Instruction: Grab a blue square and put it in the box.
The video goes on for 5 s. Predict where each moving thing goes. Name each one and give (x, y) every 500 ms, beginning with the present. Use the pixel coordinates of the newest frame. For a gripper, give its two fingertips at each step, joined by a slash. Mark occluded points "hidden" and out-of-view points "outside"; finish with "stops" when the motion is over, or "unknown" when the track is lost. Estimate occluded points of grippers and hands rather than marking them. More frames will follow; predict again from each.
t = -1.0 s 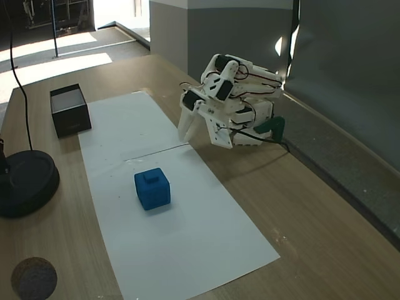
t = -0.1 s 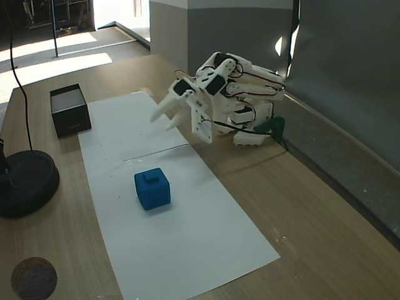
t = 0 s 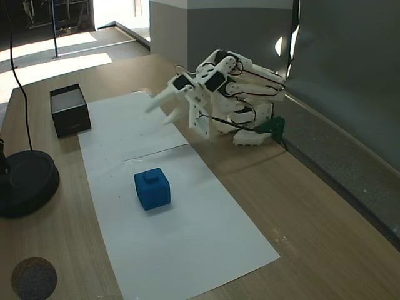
blue cube: (152, 189) (152, 189) (152, 189) (152, 189) (152, 189) (153, 189) (156, 188) (138, 153) (80, 70) (68, 82) (69, 98)
gripper: (161, 124)/(147, 114) (166, 100)/(138, 80) (180, 140)/(150, 154) (172, 166)/(142, 185) (168, 170)/(137, 187) (169, 174)/(138, 191) (168, 182)/(139, 200) (161, 173)/(146, 181) (83, 65)/(71, 57) (71, 86)/(60, 78) (73, 101)/(62, 94)

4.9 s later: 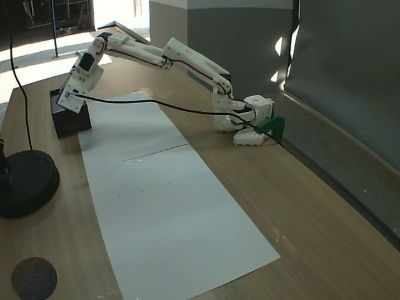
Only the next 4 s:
blue cube: (69, 98) (69, 97) (69, 107) stops
gripper: (73, 100)/(62, 93) (75, 99)/(61, 90) (79, 99)/(63, 90) (78, 61)/(75, 58) (131, 43)/(126, 39) (158, 73)/(154, 69) (158, 85)/(155, 80) (154, 115)/(151, 111) (165, 135)/(161, 133)

